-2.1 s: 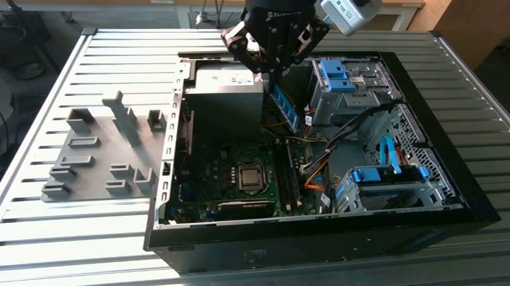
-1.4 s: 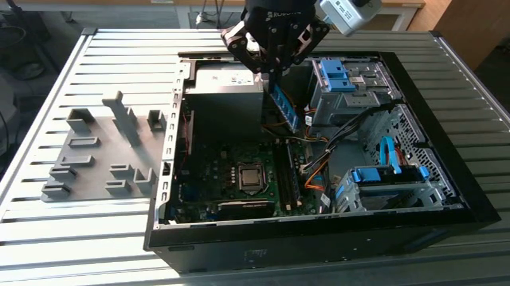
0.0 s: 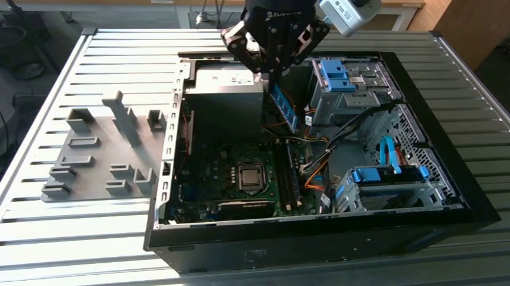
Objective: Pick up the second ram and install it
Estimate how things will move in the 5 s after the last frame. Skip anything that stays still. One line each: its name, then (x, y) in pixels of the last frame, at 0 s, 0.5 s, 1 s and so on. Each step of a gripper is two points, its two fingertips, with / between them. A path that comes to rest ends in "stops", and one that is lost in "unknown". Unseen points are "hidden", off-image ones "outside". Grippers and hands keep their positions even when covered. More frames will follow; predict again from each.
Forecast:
blue RAM module: (280, 102) (280, 103) (280, 104) (281, 105) (282, 106) (283, 107) (288, 110) (293, 114) (295, 118) (296, 121) (297, 125)
gripper: (271, 91)/(269, 92) (271, 91)/(269, 92) (271, 92)/(269, 92) (273, 92)/(271, 92) (277, 92)/(274, 93) (277, 93)/(275, 93) (282, 96)/(280, 96) (289, 100)/(286, 100) (290, 104)/(288, 104) (289, 108)/(287, 108) (289, 112)/(286, 112)

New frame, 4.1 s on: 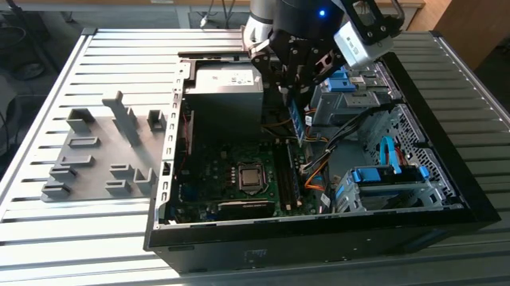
blue RAM module: (296, 118) (296, 122) (297, 125) (297, 129) (296, 133) (295, 138) (294, 143) (293, 147) (292, 150) (290, 153) (290, 157)
gripper: (290, 105)/(288, 105) (289, 109)/(287, 109) (288, 112)/(286, 112) (291, 116)/(289, 116) (291, 119)/(288, 119) (290, 122)/(288, 122) (289, 128)/(287, 128) (289, 132)/(286, 132) (288, 134)/(286, 134) (287, 137)/(285, 137) (286, 140)/(284, 140)

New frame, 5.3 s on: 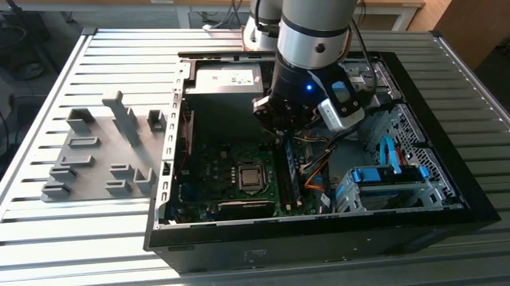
blue RAM module: (290, 159) (290, 161) (289, 164) (289, 166) (288, 168) (288, 170) stops
gripper: (286, 142)/(284, 142) (285, 145)/(283, 145) (285, 147)/(282, 148) (284, 150)/(282, 150) (283, 152)/(281, 152) (283, 155)/(281, 155) (282, 157)/(280, 157) stops

